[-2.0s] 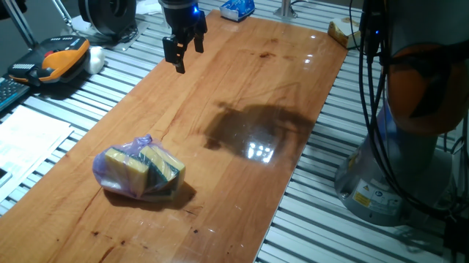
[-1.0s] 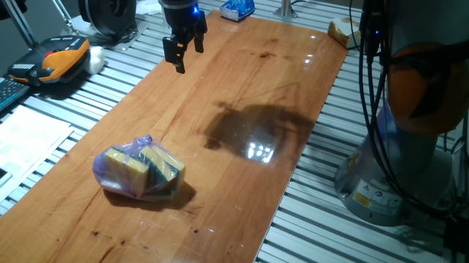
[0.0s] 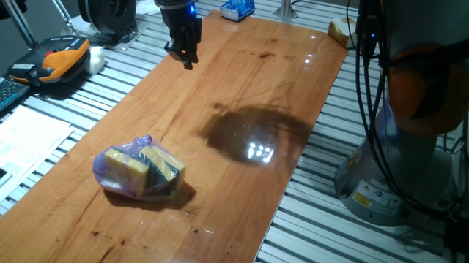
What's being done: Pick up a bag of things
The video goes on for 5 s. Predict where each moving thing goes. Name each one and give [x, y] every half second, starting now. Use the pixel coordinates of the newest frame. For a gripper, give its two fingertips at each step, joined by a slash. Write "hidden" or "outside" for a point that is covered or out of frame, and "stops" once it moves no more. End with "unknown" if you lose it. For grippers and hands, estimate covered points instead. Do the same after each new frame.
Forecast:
gripper: [189, 67]/[194, 61] [191, 64]/[191, 64] [190, 66]/[190, 66] [186, 76]/[186, 76] [182, 85]/[182, 85] [179, 88]/[179, 88] [176, 92]/[176, 92] [174, 98]/[174, 98] [174, 100]/[174, 100] [174, 106]/[174, 106] [173, 109]/[173, 109]

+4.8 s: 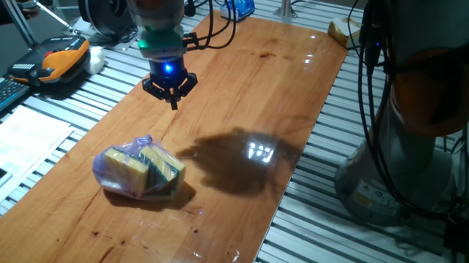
gripper: [174, 107]/[174, 107] [173, 109]/[173, 109] [173, 111]/[176, 111] [174, 114]/[175, 114] [174, 114]/[174, 114] [175, 114]/[175, 114] [174, 114]/[174, 114] [162, 119]/[162, 119] [155, 122]/[155, 122] [148, 124]/[158, 124] [144, 127]/[156, 128]

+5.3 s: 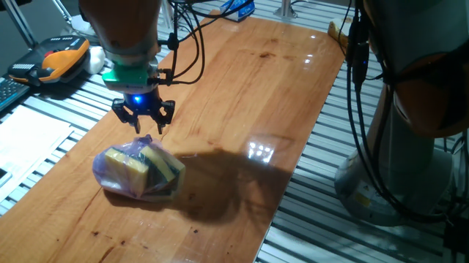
purple plastic bag of sponges: [139, 170] [139, 170] [139, 170] [139, 171] [139, 171] [138, 172] [139, 170] [145, 160] [156, 150] [165, 145] [172, 141]
gripper: [140, 130]/[158, 131] [138, 131]/[157, 132] [136, 134]/[155, 135] [137, 140]/[150, 140] [137, 142]/[148, 142] [142, 142]/[144, 142] [142, 140]/[145, 140] [144, 131]/[147, 130] [149, 125]/[151, 125] [155, 119]/[157, 118] [161, 117]/[163, 116]

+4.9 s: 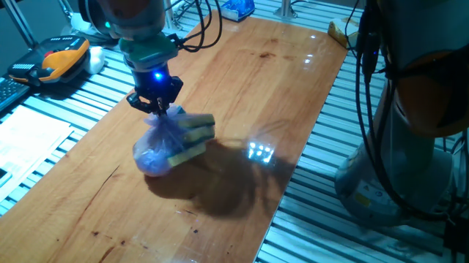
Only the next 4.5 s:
purple plastic bag of sponges: [172, 141] [174, 140] [175, 139] [176, 137] [179, 127] [180, 117] [180, 109] [179, 110] [181, 108] [183, 105]
gripper: [160, 117]/[162, 116] [162, 116]/[165, 115] [162, 116]/[164, 114] [163, 116]/[165, 114] [165, 112]/[167, 111] [166, 92]/[168, 91] [168, 83]/[170, 82] [168, 82]/[170, 80] [170, 78]/[172, 77] [171, 78]/[173, 76]

